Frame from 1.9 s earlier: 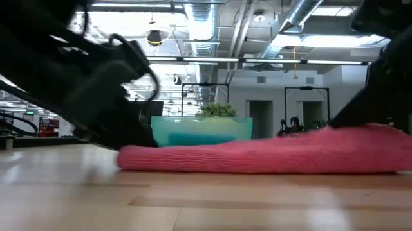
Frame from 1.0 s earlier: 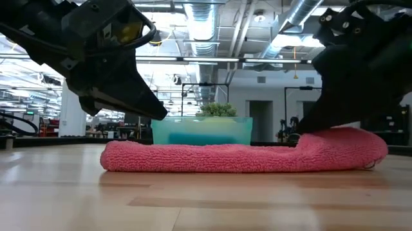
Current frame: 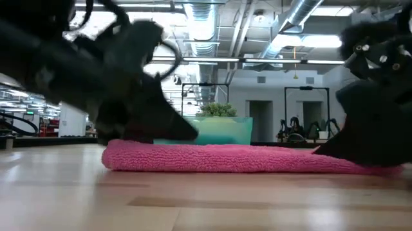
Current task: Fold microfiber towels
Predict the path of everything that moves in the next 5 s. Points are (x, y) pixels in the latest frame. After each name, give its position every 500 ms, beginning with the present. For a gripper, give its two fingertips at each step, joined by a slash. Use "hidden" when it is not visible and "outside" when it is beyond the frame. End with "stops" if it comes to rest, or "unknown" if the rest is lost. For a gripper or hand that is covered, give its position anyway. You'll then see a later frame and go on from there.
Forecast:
pink microfiber towel: (250, 158) (260, 158) (271, 158) (282, 158) (282, 158) (282, 158) (280, 158) (277, 157) (274, 155) (261, 141) (242, 131)
robot's left gripper: (196, 134)/(197, 134) (193, 161)/(193, 161) (196, 162)/(197, 161) (210, 108)/(211, 107) (246, 74)/(247, 73) (279, 124)/(280, 123) (264, 152)/(265, 151) (254, 160)/(254, 160) (253, 160)/(254, 160) (254, 160)/(255, 160) (246, 135)/(247, 135)
robot's right gripper: (310, 154)/(311, 154) (320, 158)/(322, 157) (333, 155)/(333, 155) (350, 125)/(352, 125) (383, 114)/outside (390, 162)/outside (390, 163)/outside (390, 166)/(406, 170) (390, 157)/(391, 157) (327, 100)/(327, 100) (267, 71)/(268, 72)

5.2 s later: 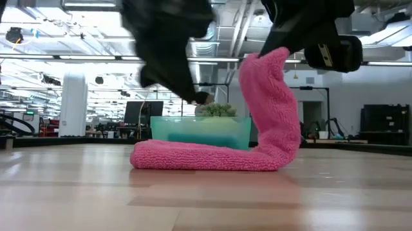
pink microfiber towel: (236, 129) (230, 129) (212, 135) (198, 144) (195, 145) (192, 145) (190, 146) (190, 147) (189, 150) stops
robot's left gripper: (201, 105)/(202, 104) (134, 151)/(134, 151) (150, 152)/(150, 152) (149, 152)/(149, 152) (147, 153)/(147, 153) (140, 157)/(140, 157) (140, 157)/(140, 157) (119, 83)/(119, 83) (178, 113)/(178, 113) (163, 158)/(163, 158) (160, 161)/(160, 161)
robot's right gripper: (262, 64)/(263, 65) (249, 61)/(249, 62) (207, 84)/(208, 85) (171, 108)/(173, 109) (165, 103)/(176, 114) (165, 67)/(184, 90) (219, 132)/(225, 135) (215, 141)/(220, 144) (213, 140)/(218, 143) (245, 98)/(257, 110) (211, 139)/(245, 164)

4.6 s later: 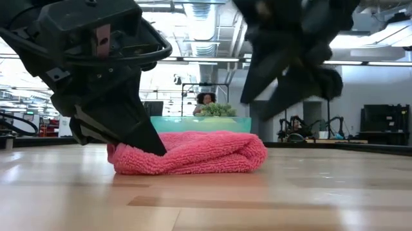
pink microfiber towel: (188, 153) (187, 153) (187, 153) (187, 153) (191, 153) (193, 153) (193, 153) (196, 151) (199, 148) (195, 106) (186, 72)
robot's left gripper: (163, 158)/(163, 158) (159, 162)/(159, 162) (156, 165)/(156, 165) (155, 165)/(155, 165) (153, 168)/(153, 168) (159, 167)/(159, 167) (158, 167)/(158, 167) (153, 152)/(153, 152) (158, 151)/(158, 151) (151, 99)/(151, 99) (138, 41)/(138, 41)
robot's right gripper: (244, 100)/(261, 115) (215, 146)/(246, 167) (238, 130)/(253, 141) (187, 35)/(213, 80) (205, 155)/(236, 177) (245, 101)/(270, 118) (228, 149)/(260, 170) (233, 166)/(236, 168) (234, 167)/(236, 168) (232, 88)/(233, 90) (202, 46)/(202, 48)

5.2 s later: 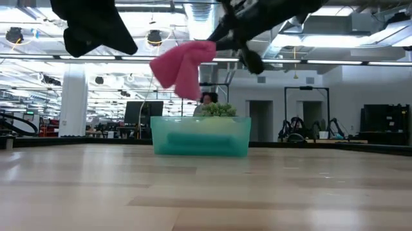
pink microfiber towel: (183, 67) (192, 86) (202, 106) (210, 122) stops
robot's left gripper: (134, 51)/(134, 51) (130, 58)/(130, 58) (130, 61)/(130, 61) (131, 60)/(131, 60) (139, 58)/(139, 58) outside outside outside (81, 23)/(81, 23) (86, 32)/(86, 32) (86, 32)/(86, 32)
robot's right gripper: (201, 49)/(202, 50) (178, 53)/(179, 55) (208, 105)/(209, 106) (228, 116)/(236, 120) (231, 97)/(248, 104) outside outside outside/(331, 23) (336, 17)/(326, 39) (335, 35)/(325, 55) (335, 39)/(325, 57)

